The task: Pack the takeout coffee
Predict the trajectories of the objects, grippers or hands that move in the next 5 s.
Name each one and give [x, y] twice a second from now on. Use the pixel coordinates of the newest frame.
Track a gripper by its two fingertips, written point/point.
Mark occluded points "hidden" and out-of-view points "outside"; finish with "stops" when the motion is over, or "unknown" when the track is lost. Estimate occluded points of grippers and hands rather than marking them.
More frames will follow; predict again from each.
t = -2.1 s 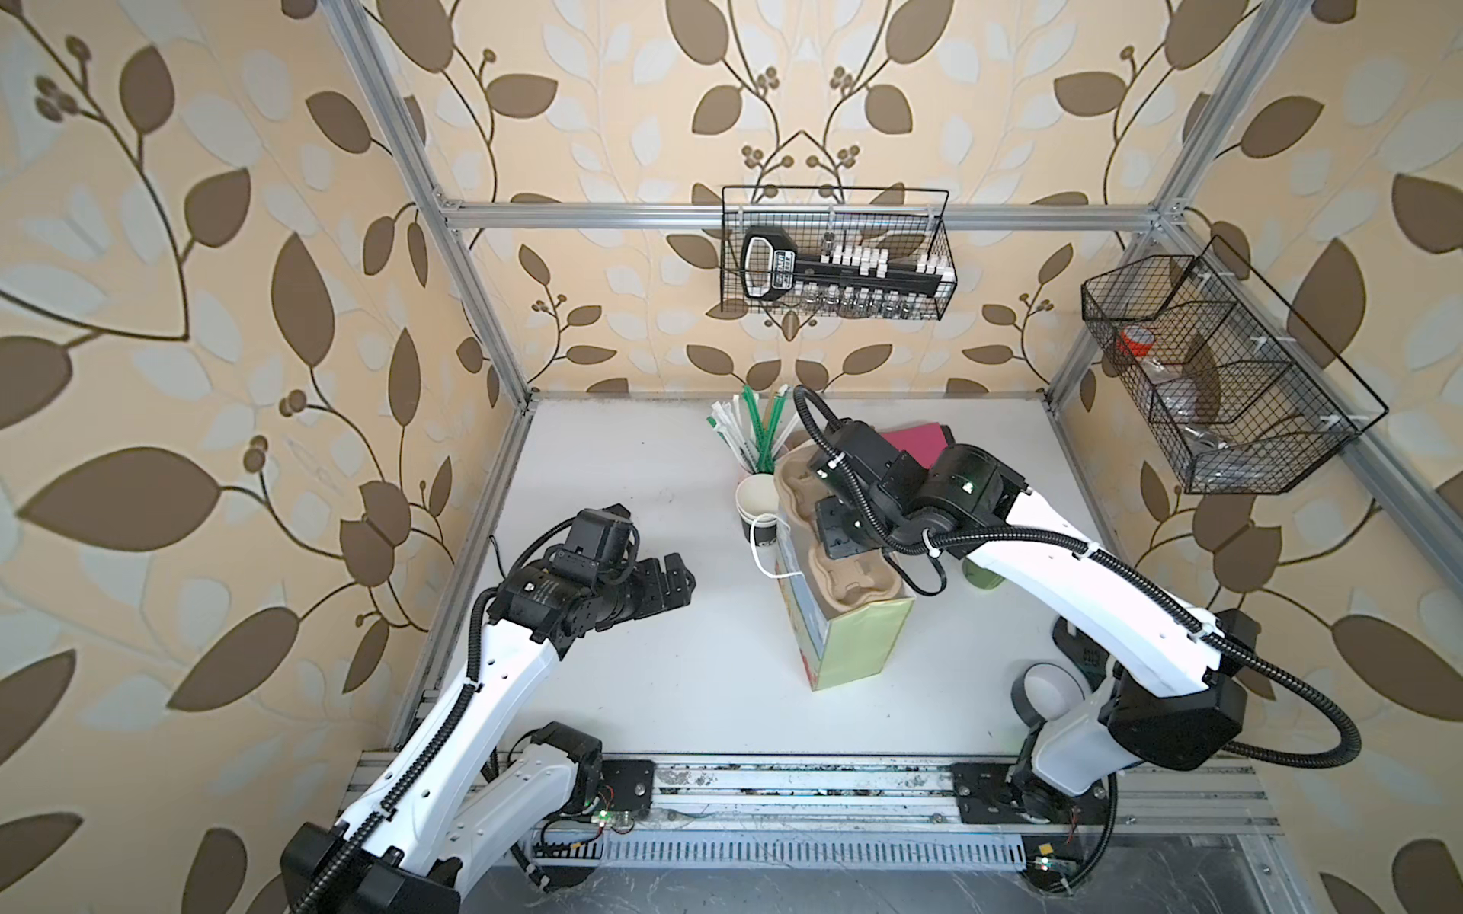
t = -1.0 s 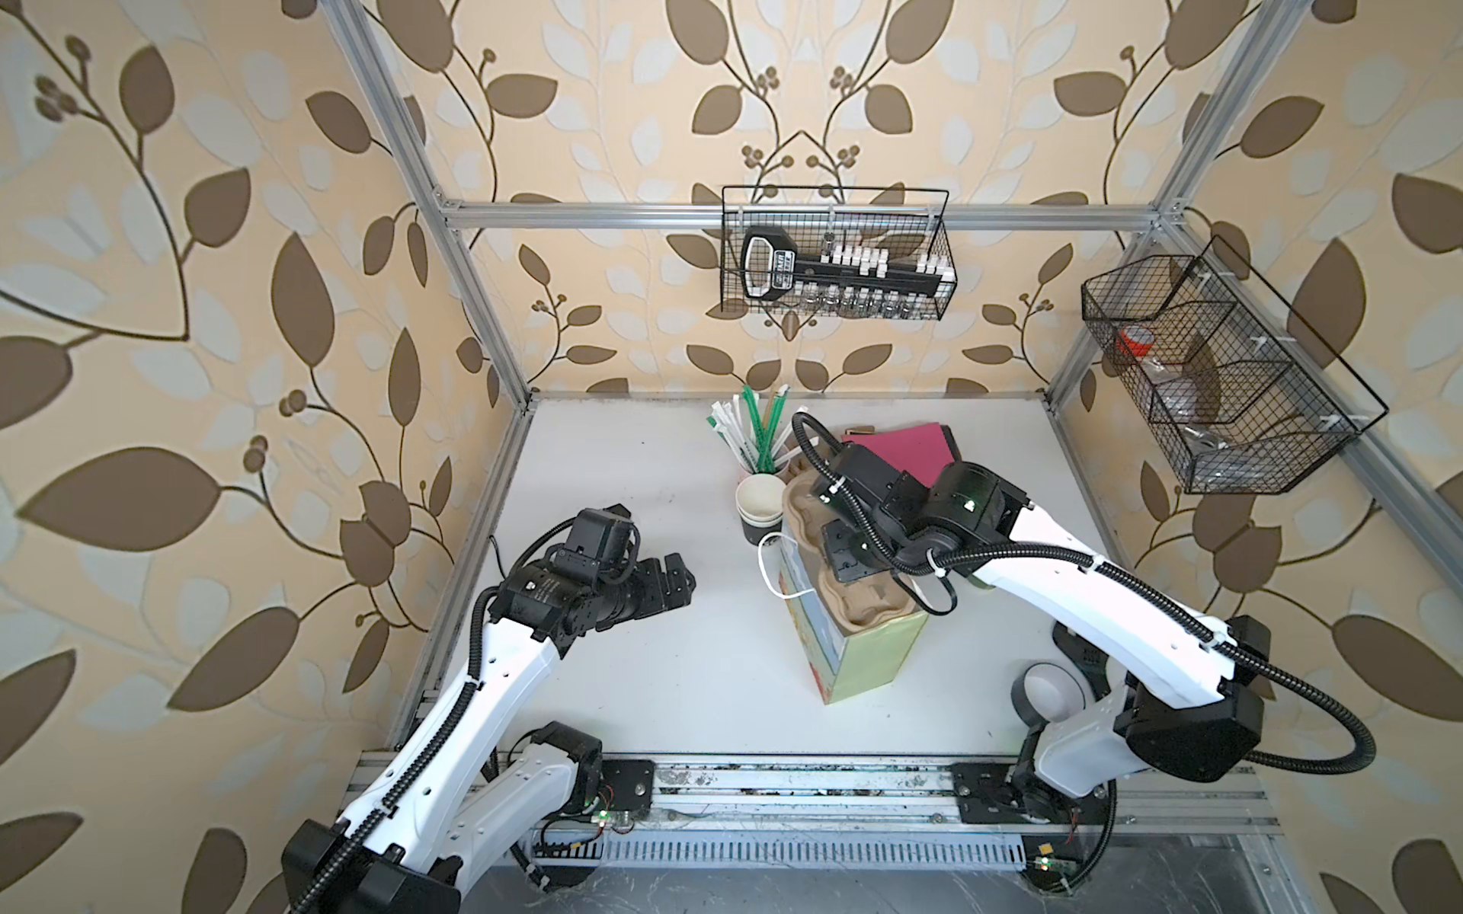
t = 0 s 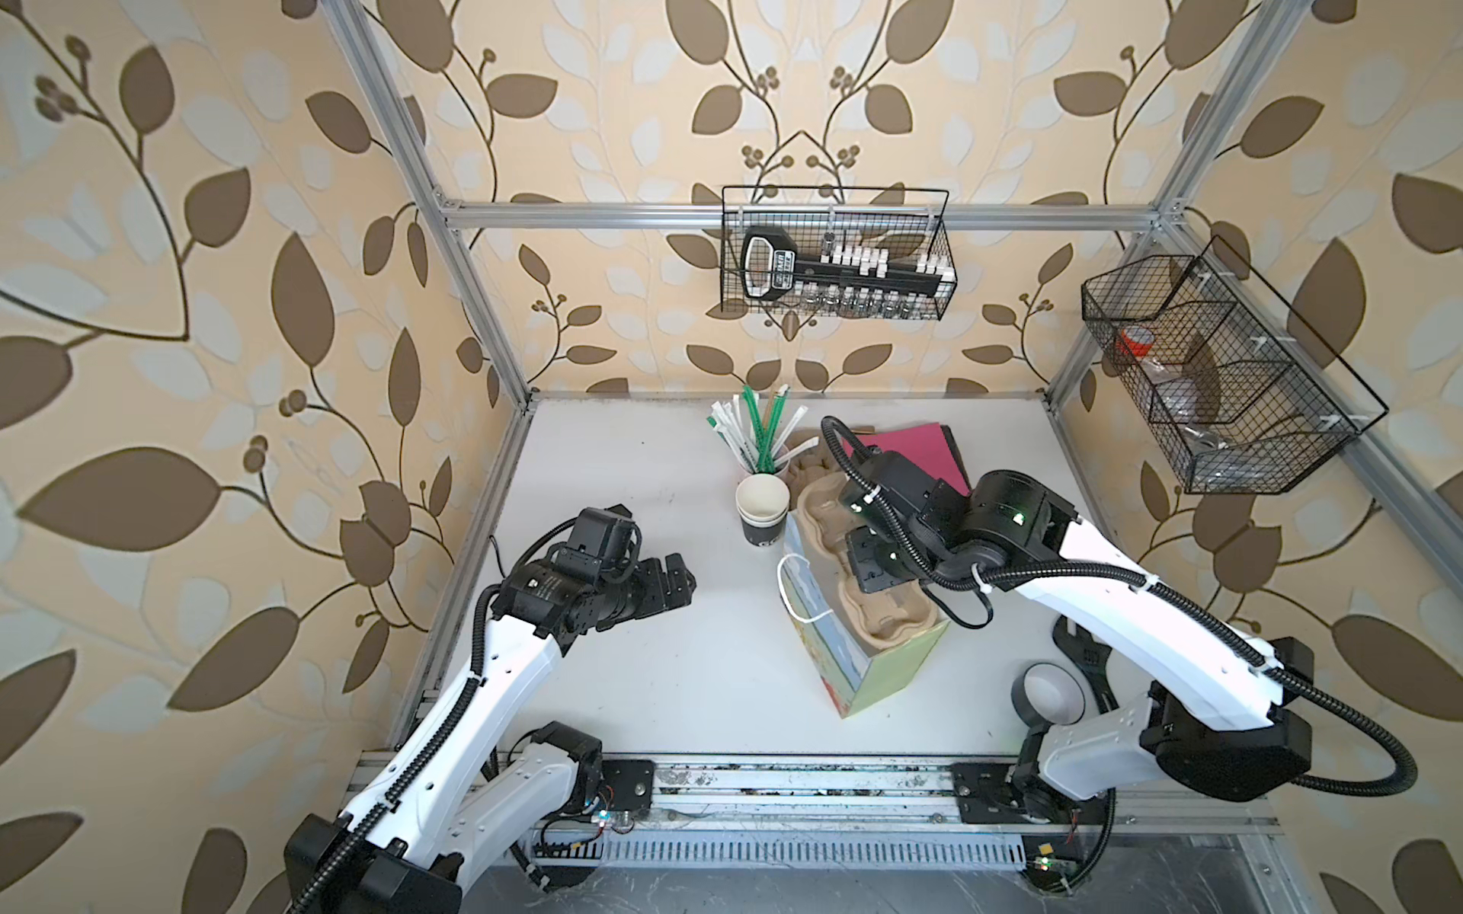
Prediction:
robot's right gripper: [853, 558]/[872, 553] [850, 582]/[869, 575] [846, 577]/[865, 571] [840, 562]/[859, 556] [839, 566]/[858, 559] [839, 566]/[857, 559] [845, 566]/[863, 559] [844, 558]/[862, 552] [847, 568]/[864, 562] [848, 582]/[865, 575] [850, 603]/[866, 595]

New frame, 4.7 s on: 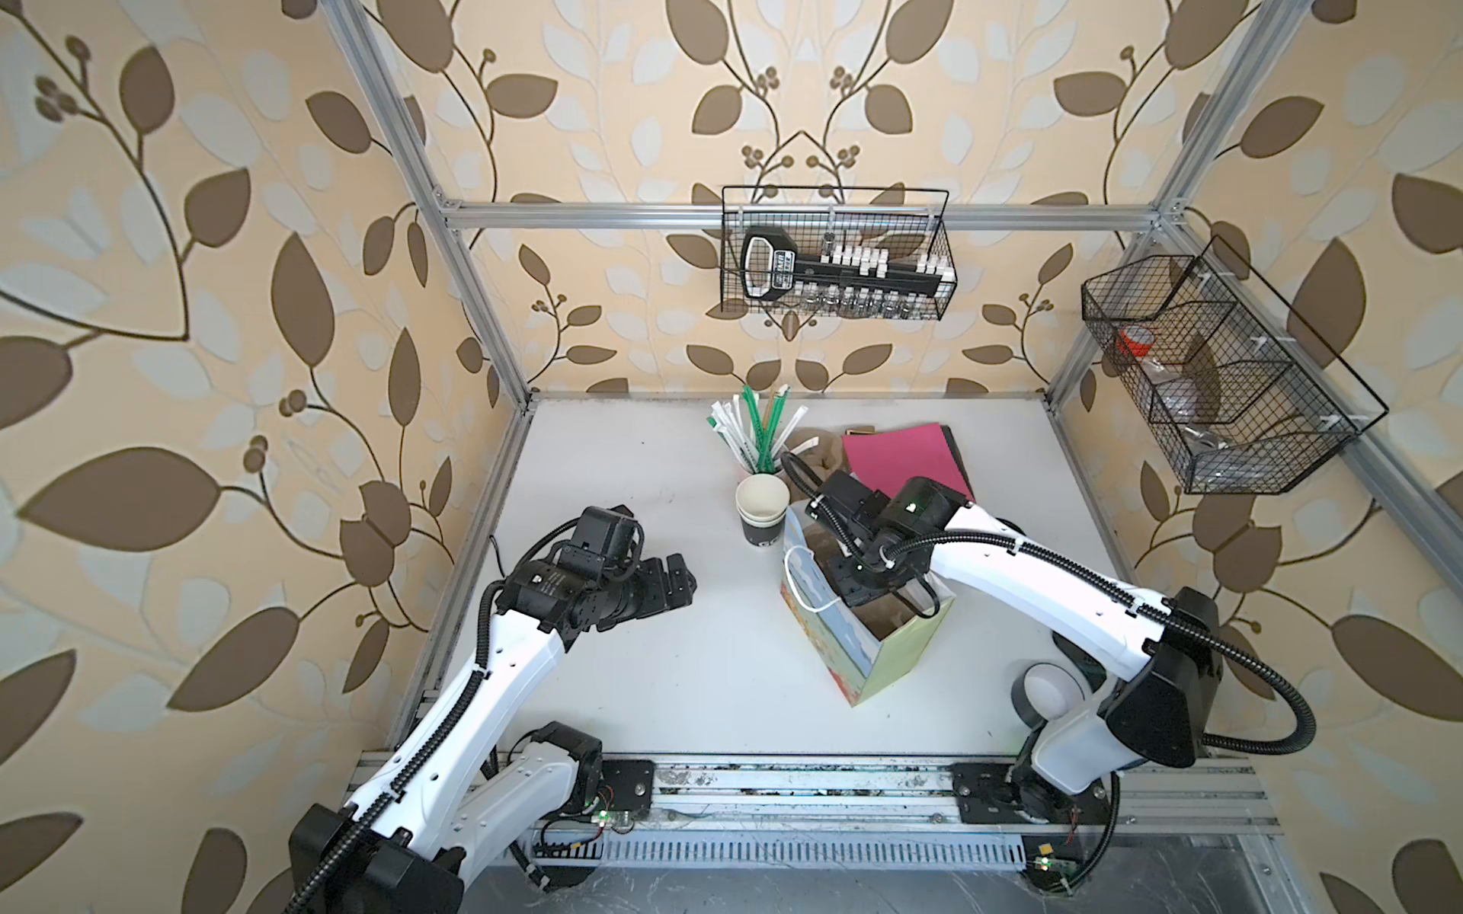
brown pulp cup carrier: [862, 576] [865, 586] [866, 594] [868, 600] [869, 603] [865, 607] stops
robot's right gripper: [849, 590]/[866, 583] [849, 608]/[865, 601] [849, 618]/[866, 611] [849, 629]/[865, 622] [849, 638]/[866, 631] [852, 649]/[869, 641] [853, 656]/[870, 649] [852, 659]/[870, 651] [845, 660]/[875, 647] [831, 650]/[878, 628] [826, 639]/[876, 617]

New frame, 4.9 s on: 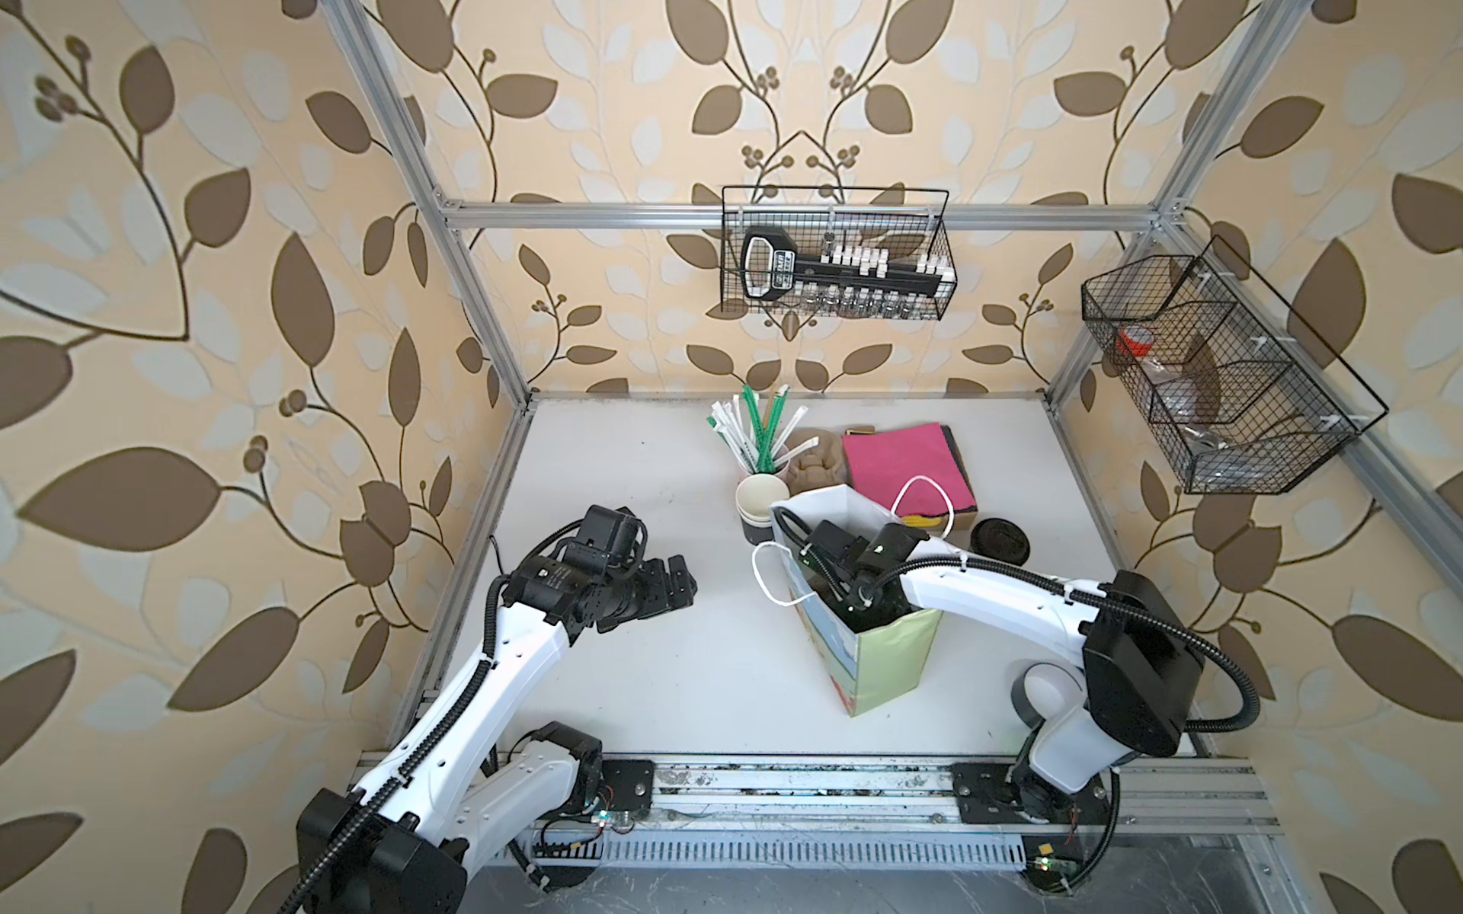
brown pulp cup carrier: [857, 608] [855, 601] [853, 591] [860, 574] [870, 574] [878, 573] [885, 572] stops
paper bag with white handles: [855, 596] [855, 590] [855, 580] [858, 564] [869, 564] [880, 564] [893, 562] [905, 560] stops
robot's left gripper: [638, 605]/[695, 587] [638, 606]/[695, 587] [638, 606]/[695, 587] [640, 606]/[696, 588] [640, 607]/[696, 589] [640, 608]/[697, 589] [640, 608]/[697, 590] [640, 610]/[696, 591] [641, 608]/[697, 590] [675, 581]/[729, 561] [696, 581]/[751, 557]
robot's right gripper: [828, 644]/[878, 622] [816, 613]/[864, 593] [813, 578]/[864, 560] [810, 558]/[868, 537] [815, 551]/[869, 536] [817, 546]/[868, 536] [841, 522]/[887, 524] [842, 515]/[882, 517] [848, 495]/[887, 497] [875, 459]/[910, 456] [1030, 419]/[1107, 442]

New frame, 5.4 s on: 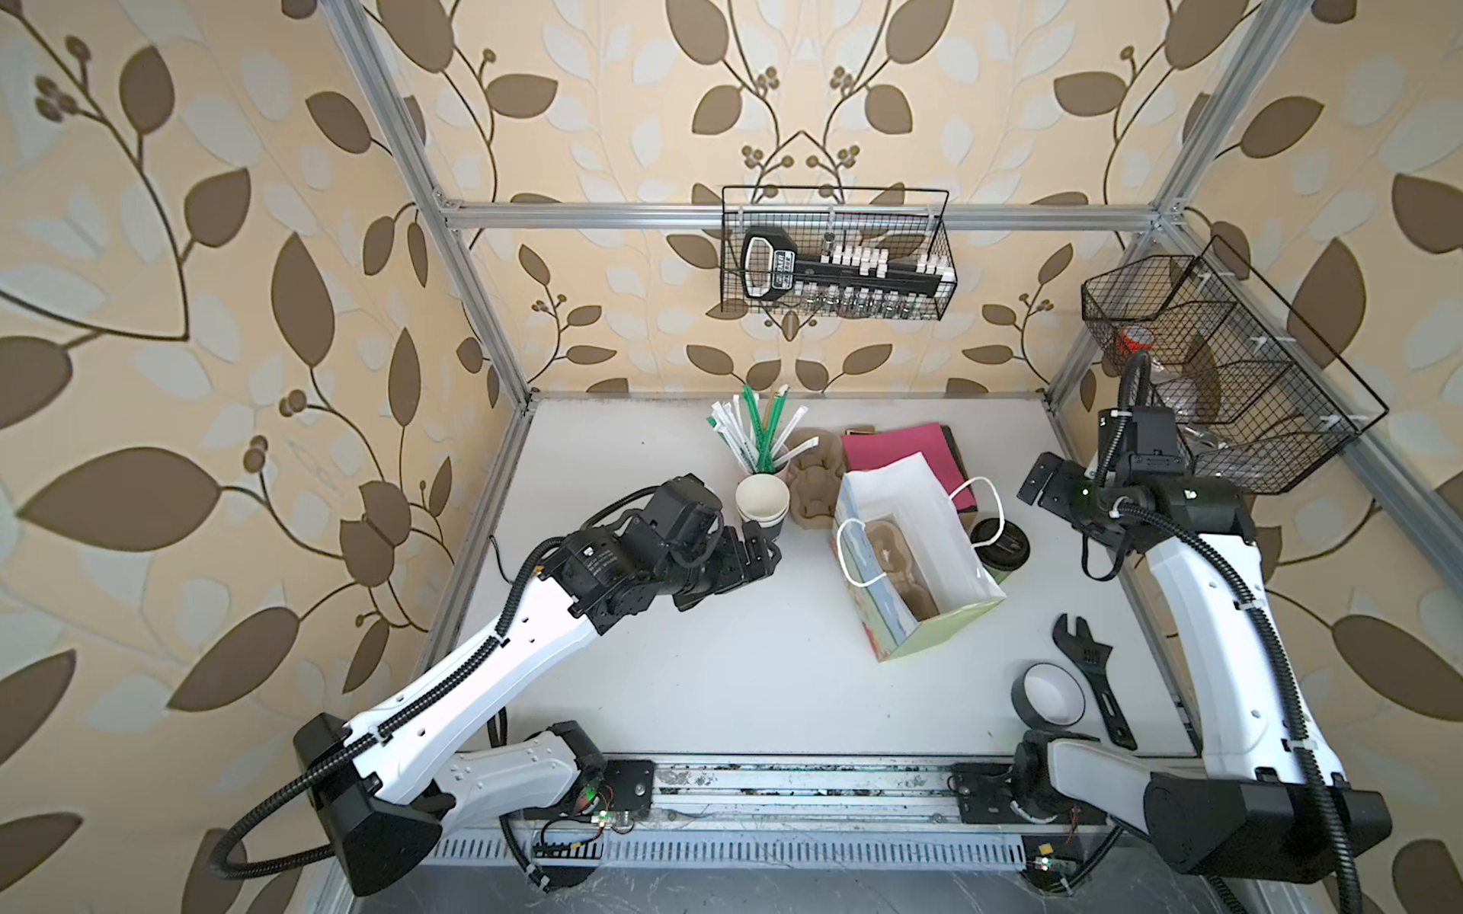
paper bag with white handles: [910, 560] [910, 560] [910, 560] [902, 563] [890, 569] [896, 579] [892, 594] [853, 612] [842, 616] [827, 622] [821, 617]
robot's left gripper: [721, 578]/[777, 554] [755, 551]/[808, 526] [795, 544]/[848, 523] [839, 529]/[854, 524] [858, 517]/[859, 516] [871, 547]/[872, 546] [861, 533]/[862, 532] [845, 536]/[846, 535] [822, 540]/[824, 539] [766, 572]/[767, 572] [737, 591]/[749, 589]
robot's right gripper: [1027, 485]/[1090, 521] [1024, 496]/[1080, 536] [1017, 502]/[1067, 544] [1010, 499]/[1059, 541] [1008, 497]/[1056, 539] [996, 497]/[1047, 535] [978, 493]/[1033, 523] [960, 498]/[1015, 523] [954, 483]/[1001, 508] [884, 558]/[934, 556] [847, 594]/[888, 582]

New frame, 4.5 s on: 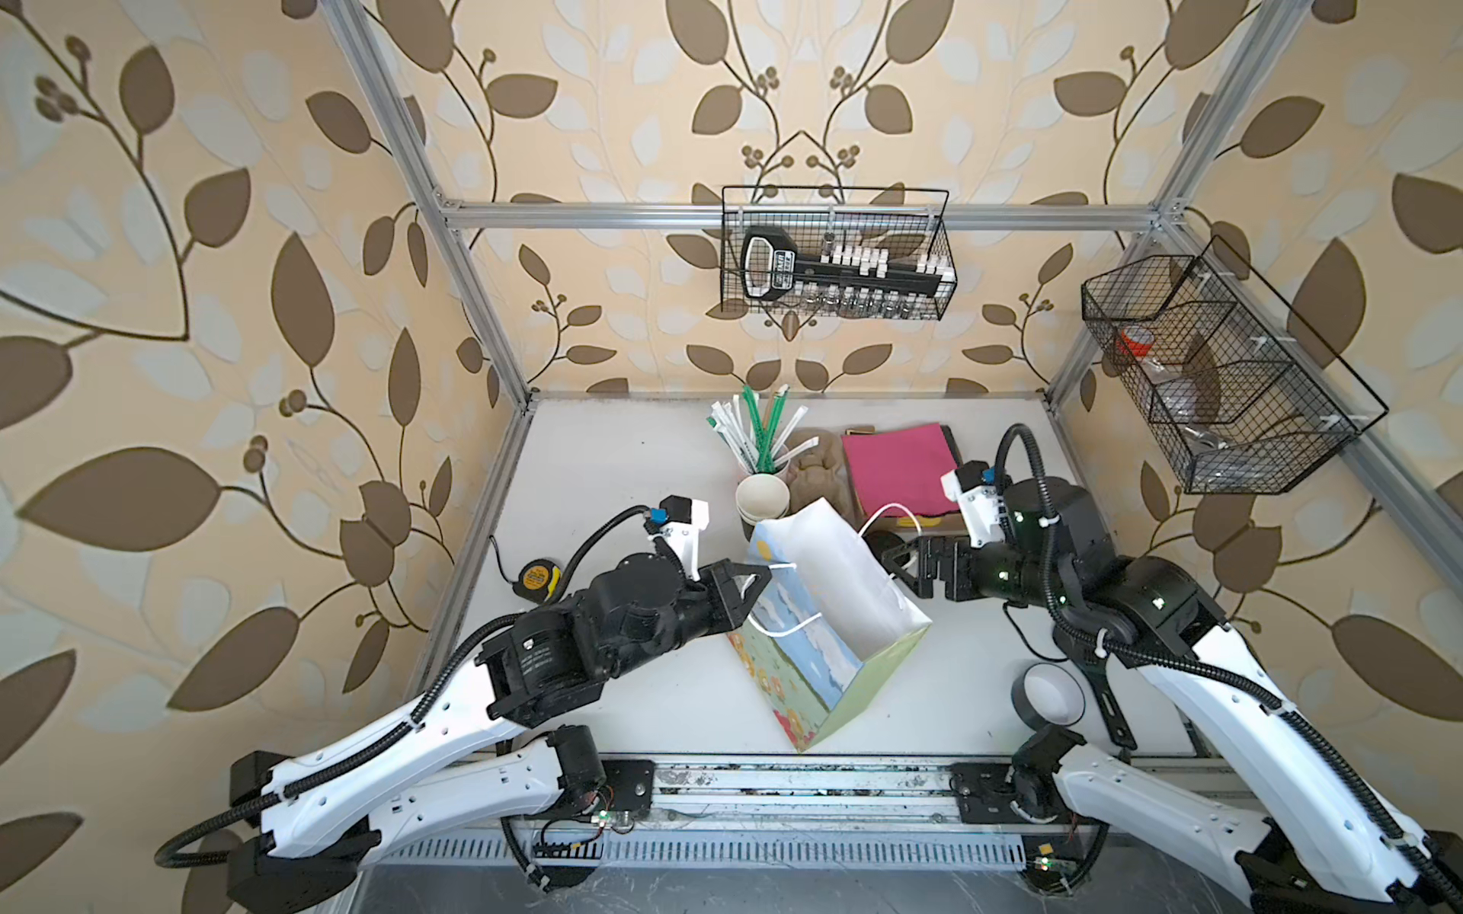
brown pulp cup carrier: hidden hidden [802, 633] [832, 604] [853, 585] stops
paper bag with white handles: [827, 622] [821, 617] [814, 612] [846, 586] [866, 569] stops
robot's left gripper: [766, 572]/[767, 572] [737, 591]/[749, 589] [681, 562]/[739, 562] [632, 535]/[703, 543] [641, 531]/[714, 546] [634, 534]/[706, 546] [634, 539]/[703, 545] [624, 557]/[689, 547] stops
robot's right gripper: [884, 558]/[934, 556] [847, 594]/[888, 582] [871, 567]/[878, 565] [911, 542]/[912, 542] [899, 544]/[931, 541] [905, 509]/[956, 507] [1001, 467]/[1058, 493] [989, 514]/[1052, 545] [983, 533]/[1044, 563] [973, 536]/[1031, 564] [973, 531]/[1028, 555]

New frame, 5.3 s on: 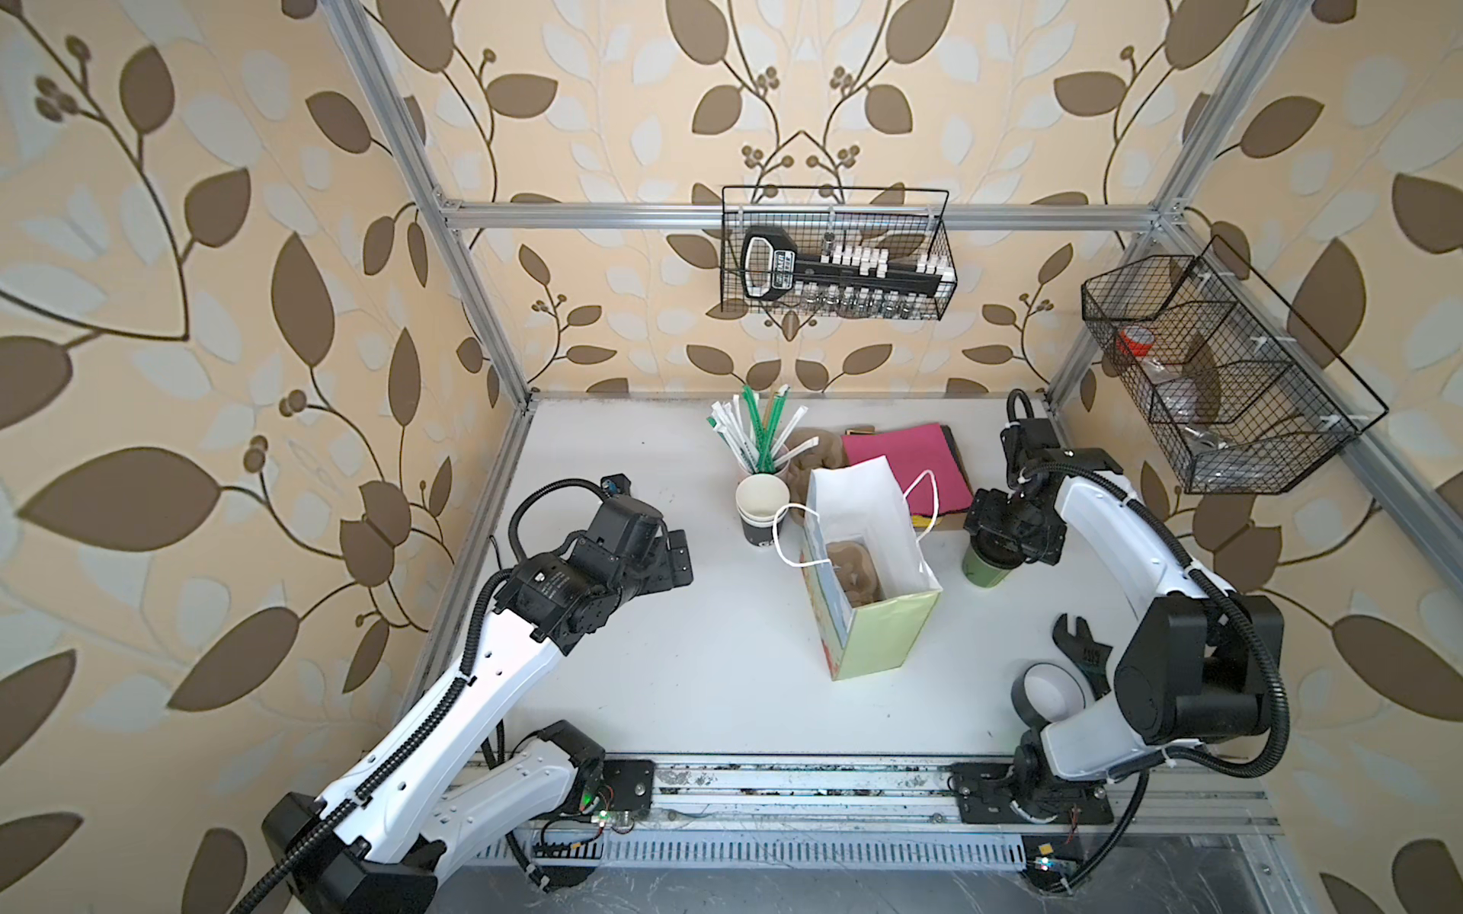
robot's right gripper: [974, 531]/[1028, 554] [977, 525]/[1030, 544] [992, 516]/[1055, 545] [977, 539]/[1034, 563] [980, 540]/[1033, 560] [978, 535]/[1027, 552] [979, 538]/[1026, 554] [983, 542]/[1022, 557] [984, 552]/[1023, 565] [995, 555]/[1036, 567] [1013, 532]/[1055, 544]

